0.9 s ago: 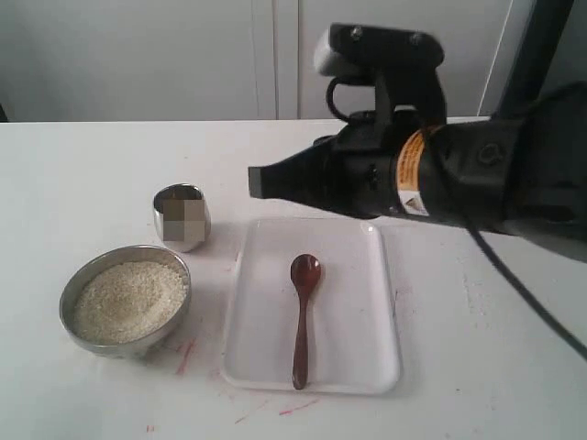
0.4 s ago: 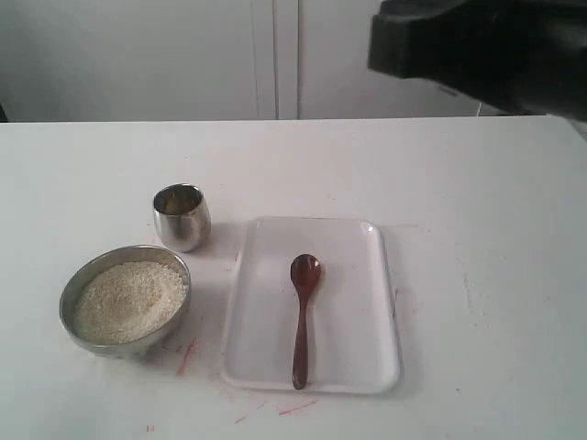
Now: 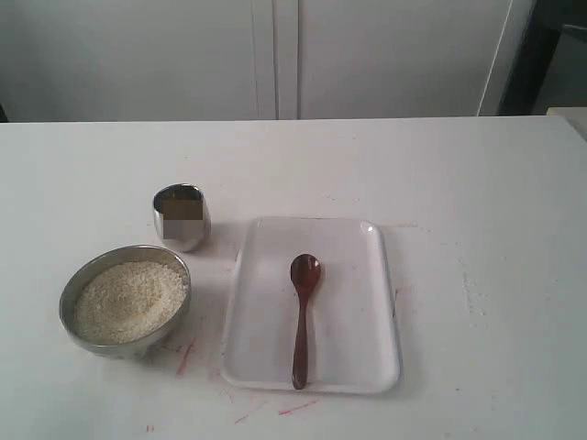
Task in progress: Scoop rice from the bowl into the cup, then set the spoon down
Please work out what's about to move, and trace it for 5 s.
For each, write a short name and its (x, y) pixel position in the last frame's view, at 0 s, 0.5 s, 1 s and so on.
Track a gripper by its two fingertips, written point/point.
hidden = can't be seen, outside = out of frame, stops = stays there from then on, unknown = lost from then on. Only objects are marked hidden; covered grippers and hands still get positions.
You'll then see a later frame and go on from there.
robot's right gripper: outside outside outside outside (545, 336)/(545, 336) (516, 379)/(517, 378) (507, 435)/(507, 435) (507, 436)/(507, 436) (537, 402)/(537, 402) outside outside

